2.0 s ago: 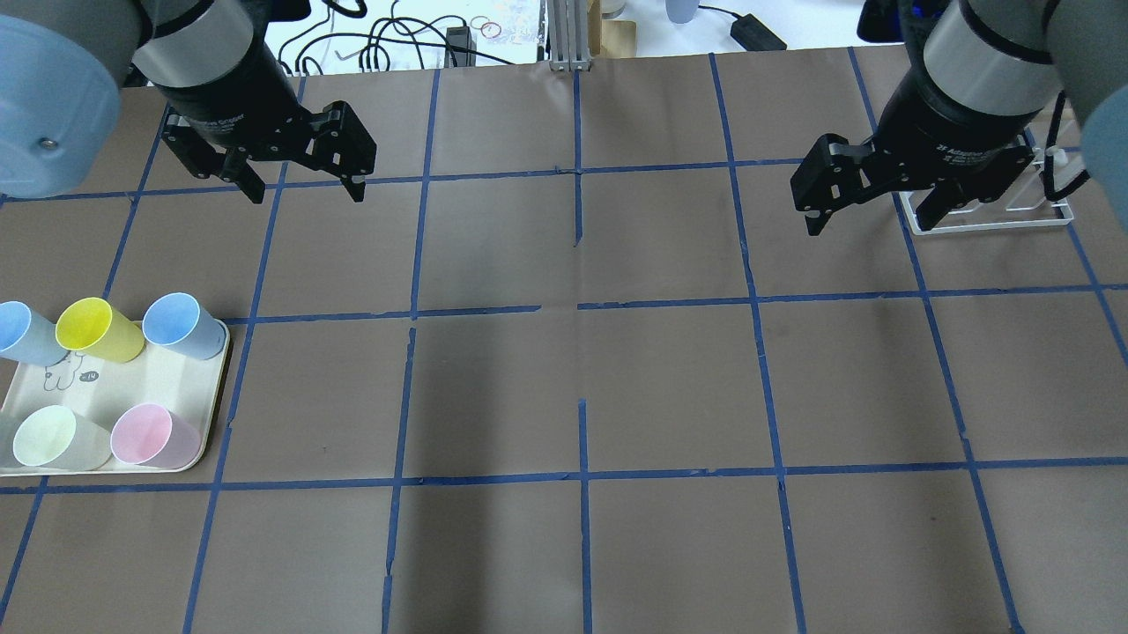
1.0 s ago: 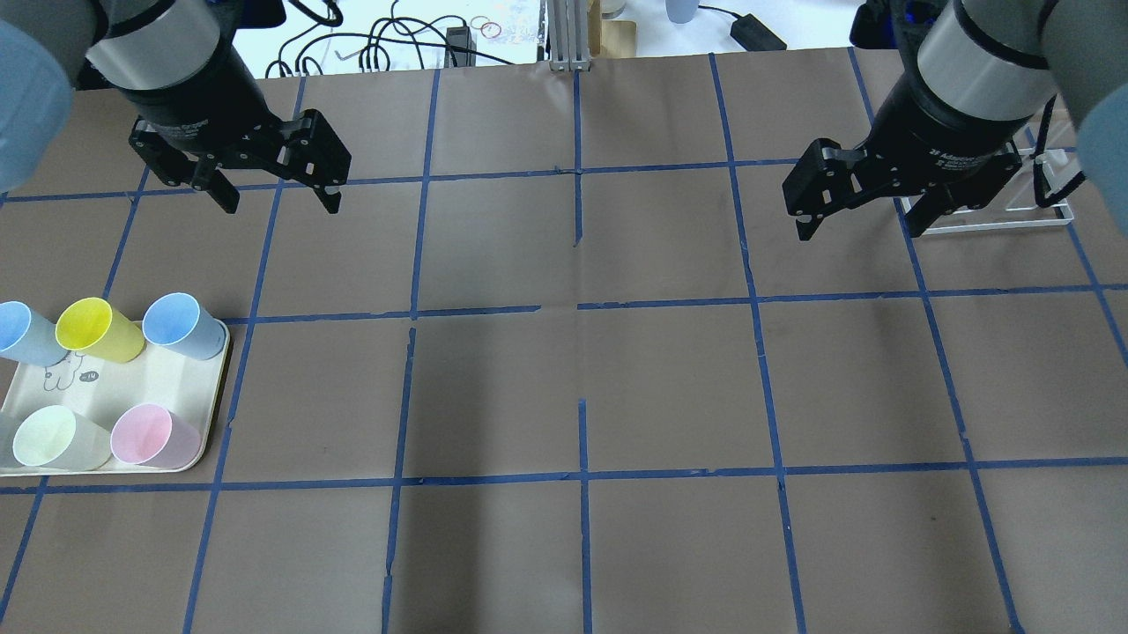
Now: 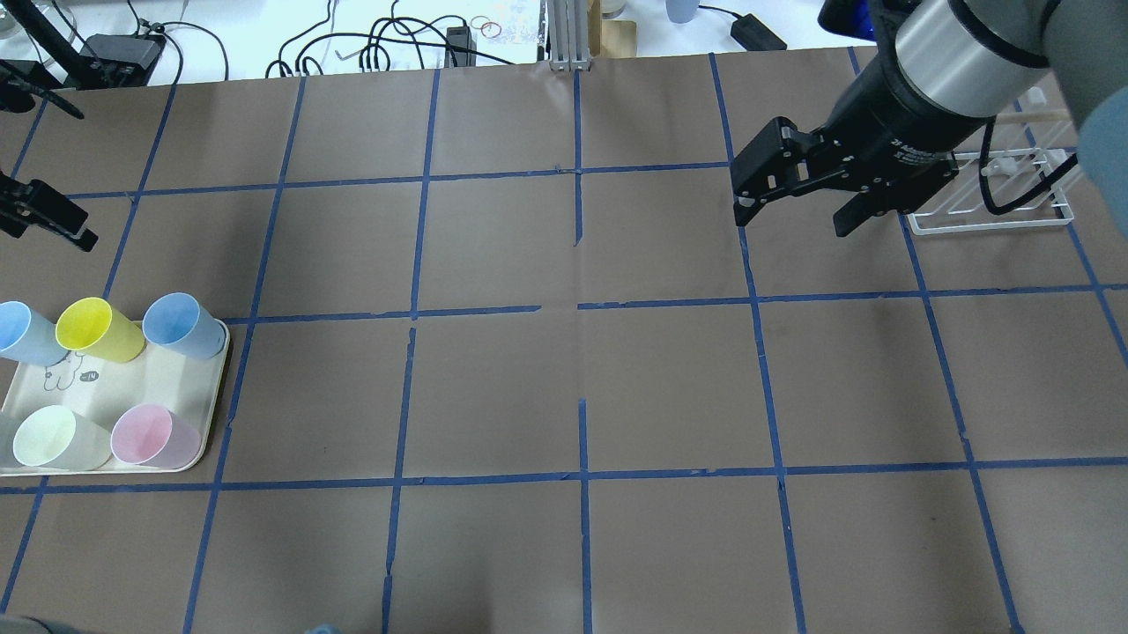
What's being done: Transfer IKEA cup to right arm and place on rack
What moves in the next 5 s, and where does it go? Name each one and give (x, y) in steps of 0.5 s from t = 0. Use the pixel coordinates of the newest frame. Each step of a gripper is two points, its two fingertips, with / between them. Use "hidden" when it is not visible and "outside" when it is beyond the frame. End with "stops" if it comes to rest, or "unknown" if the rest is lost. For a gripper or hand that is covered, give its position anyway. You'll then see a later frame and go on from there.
yellow cup: (101, 329) (101, 329) (101, 329) (101, 329) (101, 329) (101, 329) (99, 327) (94, 320) (126, 293) (214, 235) (302, 177)
robot's left gripper: (23, 231)/(88, 243) (19, 264)/(74, 278) (45, 286)/(93, 300) (51, 292)/(98, 307) (45, 301)/(91, 316) (52, 309)/(98, 324) (68, 317)/(97, 326) (81, 319)/(82, 319) (55, 295)/(57, 296) (82, 226)/(84, 227) (255, 174)/(256, 174)
robot's right gripper: (743, 217)/(834, 227) (631, 159)/(706, 200) (609, 42)/(647, 133) (613, 11)/(622, 113) (615, 36)/(609, 139) (613, 36)/(608, 138) (613, 27)/(607, 130) (613, 25)/(607, 129) (614, 25)/(607, 128) (620, 18)/(613, 121) (623, 17)/(615, 121)

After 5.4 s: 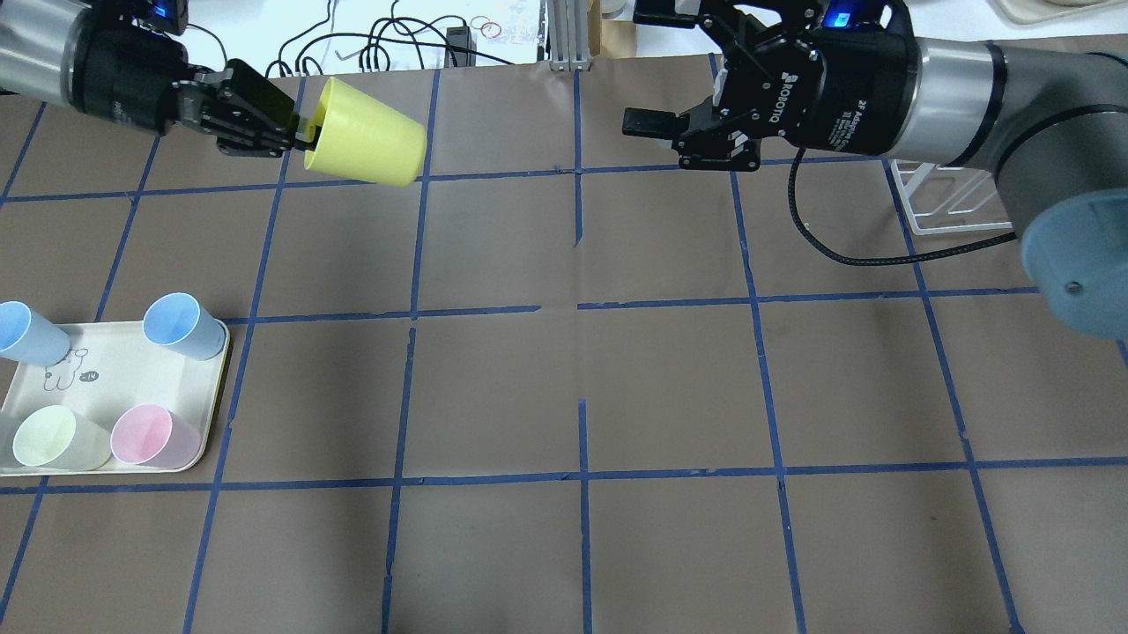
yellow cup: (365, 136) (452, 113) (537, 91) (559, 91) (562, 93) stops
robot's left gripper: (354, 147)/(355, 146) (467, 143)/(467, 142) (521, 120)/(521, 118) (546, 117)/(546, 116) (548, 119)/(548, 118) (548, 120)/(548, 119) (550, 131)/(549, 129) (550, 138)/(550, 136) (549, 130)/(549, 128) stops
robot's right gripper: (639, 9)/(628, 114) (672, 2)/(656, 107) (671, 11)/(655, 114) outside/(641, 109) (622, 11)/(610, 123) (610, 20)/(601, 130) (591, 38)/(591, 144) (587, 38)/(591, 141) (586, 53)/(594, 150) (585, 58)/(595, 158) (583, 45)/(591, 145)

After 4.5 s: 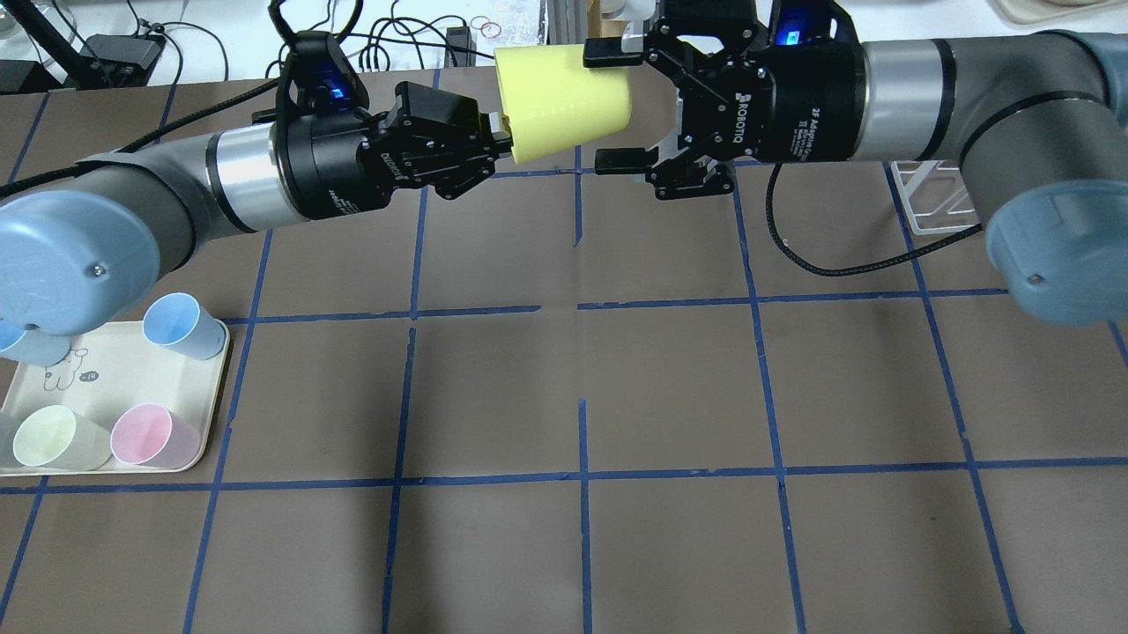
yellow cup: (562, 100) (561, 100) (561, 100) (567, 89) (646, 64) (753, 86) (882, 150) (987, 145) (1055, 138) (1052, 144) (1034, 152)
robot's left gripper: (549, 128)/(549, 126) (549, 127)/(549, 125) (549, 127)/(549, 125) (550, 140)/(547, 116) (513, 148)/(500, 84) (411, 190)/(418, 127) (336, 247)/(388, 213) (290, 217)/(371, 215) (254, 192)/(346, 193) (234, 200)/(328, 198) (230, 199)/(323, 195)
robot's right gripper: (585, 58)/(595, 157) (583, 45)/(591, 145) (575, 57)/(582, 131) (586, 43)/(591, 118) outside/(670, 72) (760, 52)/(782, 108) (879, 136)/(931, 153) (1023, 118)/(1081, 120) (1059, 119)/(1117, 116) (1042, 132)/(1097, 130) (1025, 136)/(1078, 134)

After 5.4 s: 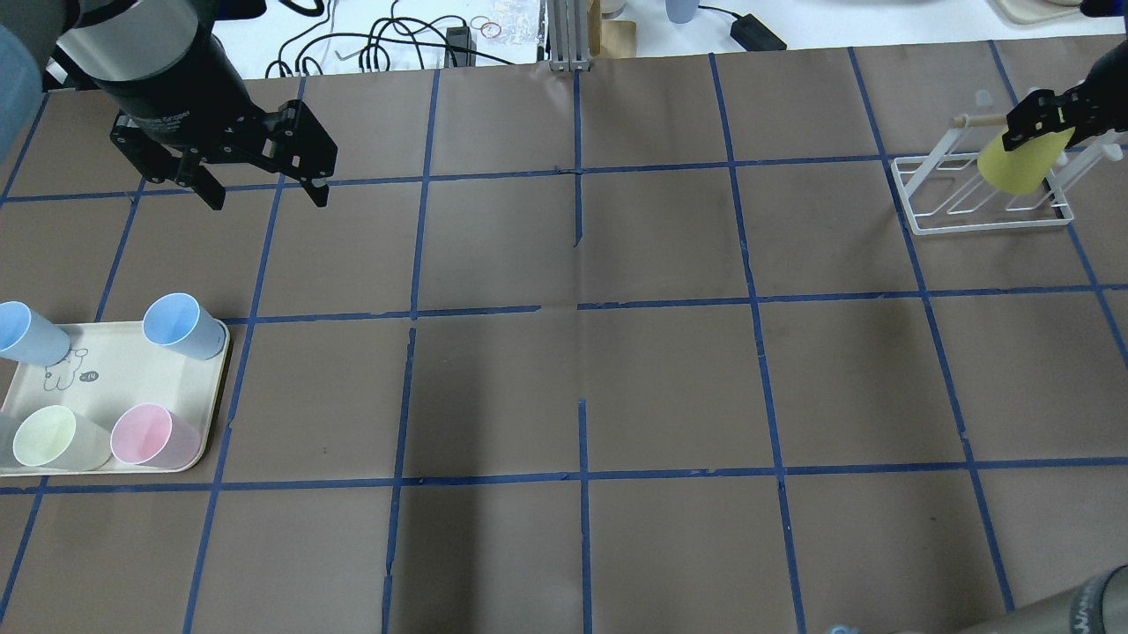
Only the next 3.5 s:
yellow cup: (1024, 157) (1011, 168) (999, 185) (994, 190) stops
robot's right gripper: (1015, 138)/(1067, 136) (1003, 151)/(1053, 149) (992, 168)/(1040, 167) (985, 177)/(1033, 176) (982, 173)/(1049, 171) (1005, 160)/(1081, 163) (961, 179)/(1055, 182) (841, 217)/(943, 223)

